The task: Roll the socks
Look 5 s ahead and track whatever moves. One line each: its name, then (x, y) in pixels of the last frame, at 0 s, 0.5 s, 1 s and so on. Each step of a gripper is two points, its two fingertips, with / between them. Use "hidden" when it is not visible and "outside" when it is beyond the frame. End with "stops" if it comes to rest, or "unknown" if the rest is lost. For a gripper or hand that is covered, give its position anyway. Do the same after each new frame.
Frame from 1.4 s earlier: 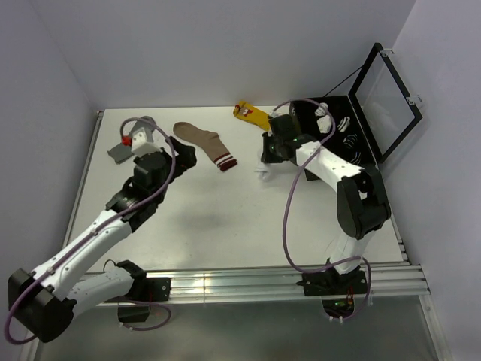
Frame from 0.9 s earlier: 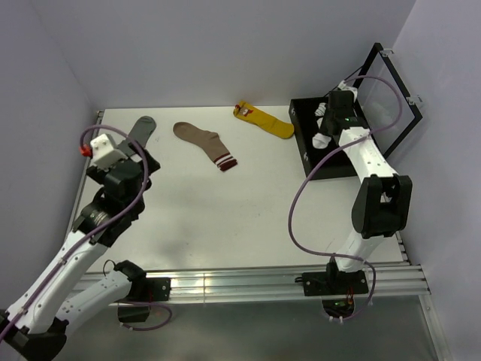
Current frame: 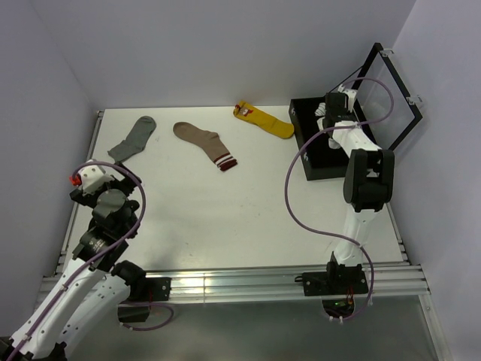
robot's right gripper: (340, 131)/(343, 132) (331, 135)/(333, 136) (331, 138)/(333, 139) (330, 140)/(333, 142) (328, 146)/(330, 148) (328, 147)/(330, 148) (326, 147)/(331, 149) (326, 144)/(335, 149) (325, 137)/(337, 144) (327, 140)/(339, 147) (324, 140)/(336, 147)

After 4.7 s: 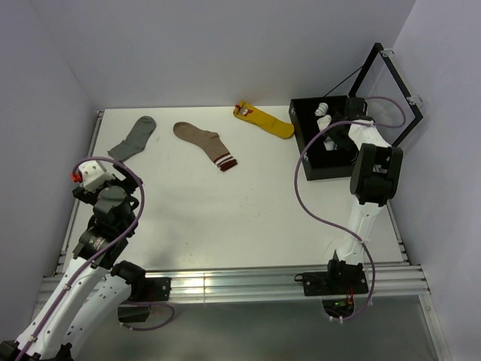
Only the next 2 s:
robot's left gripper: (98, 182)/(123, 166) (98, 182)/(123, 166) (94, 183)/(118, 165) (70, 184)/(96, 162) (52, 204)/(76, 181)
robot's right gripper: (325, 140)/(337, 147) (324, 139)/(337, 147) (351, 96)/(371, 109) (380, 128)/(409, 144) (371, 168)/(401, 178)

